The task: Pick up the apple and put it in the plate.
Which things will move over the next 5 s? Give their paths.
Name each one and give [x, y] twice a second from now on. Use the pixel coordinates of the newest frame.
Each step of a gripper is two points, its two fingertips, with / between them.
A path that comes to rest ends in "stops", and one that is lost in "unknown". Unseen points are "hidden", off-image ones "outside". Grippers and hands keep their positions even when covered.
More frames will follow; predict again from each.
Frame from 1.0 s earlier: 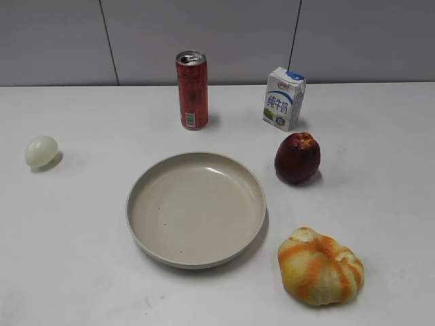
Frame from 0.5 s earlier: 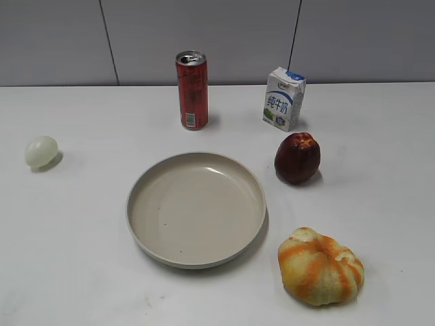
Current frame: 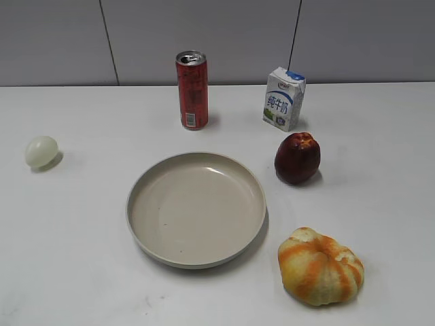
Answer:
dark red apple: [298, 158] [298, 158] [298, 158] [298, 158] [297, 160] [241, 165] [213, 174] [206, 186] [201, 196] stops
robot's right gripper: outside outside [344, 100]/[391, 90] [286, 130]/[321, 119] [284, 158]/[315, 149] [235, 135]/[269, 125] [182, 190]/[215, 172] [192, 134]/[231, 114] [348, 128]/[395, 117] outside outside

